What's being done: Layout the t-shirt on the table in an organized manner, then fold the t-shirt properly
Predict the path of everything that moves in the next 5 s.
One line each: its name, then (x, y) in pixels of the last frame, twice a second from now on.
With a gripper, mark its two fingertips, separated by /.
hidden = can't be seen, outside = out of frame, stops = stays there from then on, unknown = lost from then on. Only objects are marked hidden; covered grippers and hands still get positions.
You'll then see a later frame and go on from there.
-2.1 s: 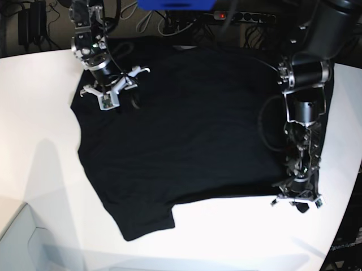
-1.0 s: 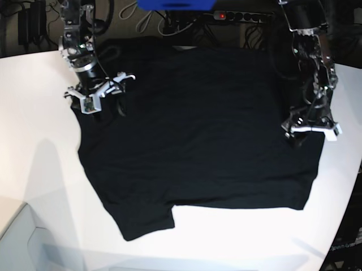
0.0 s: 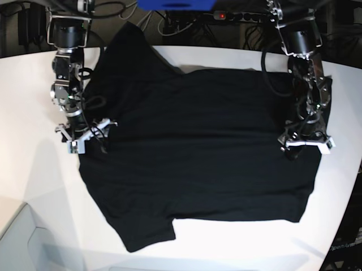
black t-shirt: (194, 141) (193, 142) (193, 142) (193, 142) (193, 142) (193, 142) (193, 143) (193, 146) (192, 160) (190, 171) (189, 171)
robot's left gripper: (301, 143)/(287, 155) (312, 169)/(295, 181) (334, 98)/(315, 112) (340, 83)/(322, 96) (331, 93)/(314, 101) (311, 99)/(310, 99) (311, 99)/(310, 99) (308, 101)/(307, 102) (321, 133)/(320, 134) (319, 150)/(318, 151) (303, 161)/(302, 161)
robot's right gripper: (106, 149)/(87, 150) (98, 152)/(75, 155) (103, 95)/(80, 96) (104, 78)/(81, 78) (104, 69)/(81, 69) (120, 56)/(96, 58) (125, 53)/(103, 54) (109, 69)/(108, 69) (89, 110)/(89, 110) (95, 136)/(94, 136) (100, 141)/(99, 141)

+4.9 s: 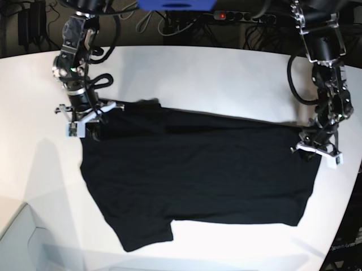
robot's left gripper: (304, 158)/(303, 159) (307, 161)/(306, 162) (309, 159)/(308, 159) (316, 158)/(309, 162) (320, 174)/(313, 179) (342, 167)/(330, 178) (347, 135)/(335, 145) (329, 146)/(316, 156) (321, 150)/(308, 158) (315, 153)/(313, 154) (314, 153)/(313, 153)
robot's right gripper: (99, 140)/(98, 140) (99, 147)/(98, 147) (99, 148)/(98, 148) (100, 147)/(99, 147) (100, 147)/(99, 147) (96, 152)/(78, 151) (97, 140)/(78, 140) (97, 135)/(79, 135) (97, 136)/(79, 135) (81, 130)/(63, 127) (100, 113)/(81, 112)

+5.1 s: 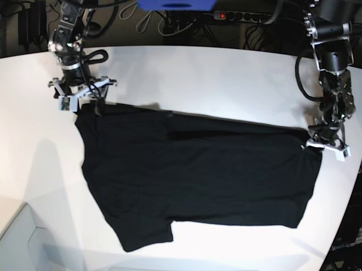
black t-shirt: (189, 172) (189, 172) (191, 172) (187, 187) (184, 192) (187, 177) (188, 154) (189, 139) (191, 131) stops
robot's left gripper: (314, 153)/(313, 153) (314, 152)/(313, 153) (321, 150)/(320, 151) (323, 179)/(322, 180) (322, 179)/(321, 180) (318, 157)/(317, 157) (315, 121)/(314, 122) (321, 100)/(320, 100) (321, 95)/(320, 95) (327, 91)/(316, 96) (344, 103)/(333, 110)
robot's right gripper: (101, 115)/(81, 114) (101, 111)/(82, 110) (81, 125)/(79, 125) (71, 159)/(69, 159) (75, 159)/(73, 159) (72, 143)/(69, 144) (75, 95)/(72, 96) (83, 73)/(81, 73) (82, 71)/(80, 71) (76, 72)/(58, 72) (53, 89)/(36, 86)

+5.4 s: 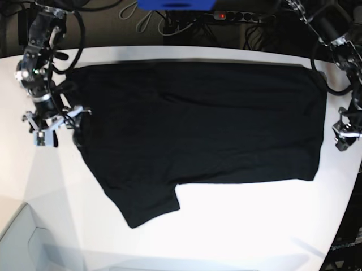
black t-shirt: (191, 130) (191, 130) (191, 130) (191, 130) (191, 130) (191, 129) (191, 126) (189, 122) (186, 113) (184, 99) (181, 92)
robot's left gripper: (350, 141)/(340, 150) (339, 177)/(328, 185) (337, 175)/(326, 184) (336, 178)/(323, 185) (324, 172)/(312, 178) (316, 169)/(303, 174) (309, 173)/(308, 173) (306, 182)/(305, 182) (317, 169)/(316, 169) (324, 132)/(323, 133) (324, 120)/(323, 120)
robot's right gripper: (78, 142)/(57, 142) (94, 190)/(76, 187) (110, 183)/(92, 183) (107, 179)/(96, 179) (103, 177)/(102, 177) (104, 176)/(103, 176) (104, 177)/(103, 177) (86, 172)/(84, 172) (66, 155)/(65, 155) (80, 119)/(79, 119) (82, 100)/(81, 100)

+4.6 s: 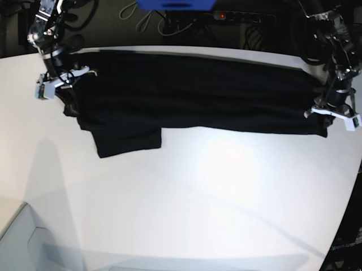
black t-shirt: (183, 97) (180, 91) (179, 90) (177, 89) (177, 89) (177, 89) (178, 87) (180, 85) (183, 82) stops
robot's left gripper: (323, 129)/(322, 129) (324, 118)/(323, 118) (319, 106)/(318, 107) (322, 105)/(313, 109) (319, 104)/(311, 108) (319, 104)/(311, 109) (319, 104)/(311, 109) (319, 104)/(311, 109) (319, 105)/(310, 109) (319, 104)/(311, 108) (327, 104)/(306, 114)
robot's right gripper: (80, 114)/(79, 114) (78, 96)/(77, 96) (76, 94)/(75, 94) (79, 89)/(63, 90) (83, 126)/(63, 128) (102, 142)/(83, 144) (109, 142)/(104, 142) (94, 134)/(93, 135) (73, 96)/(71, 96) (86, 83)/(85, 83) (86, 85)/(85, 85)

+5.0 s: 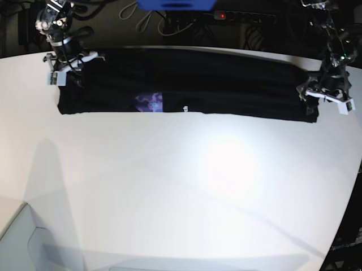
black t-shirt: (184, 84) (185, 85) (188, 86) (184, 87) (169, 86) (169, 86) (170, 86) (171, 87) (171, 88) stops
robot's left gripper: (327, 104)/(306, 114) (316, 106)/(310, 109) (316, 122)/(314, 123) (295, 114)/(292, 115) (215, 108)/(212, 107) (197, 109)/(194, 109) (205, 111)/(182, 106) (258, 122)/(251, 122) (261, 109)/(256, 111) (256, 114)/(251, 115) (256, 114)/(251, 115)
robot's right gripper: (86, 85)/(85, 85) (87, 88)/(86, 88) (97, 92)/(96, 92) (103, 95)/(102, 95) (107, 95)/(106, 95) (107, 95)/(106, 95) (107, 95)/(106, 96) (107, 98)/(105, 98) (97, 108)/(78, 109) (86, 102)/(69, 100) (90, 102)/(78, 100)

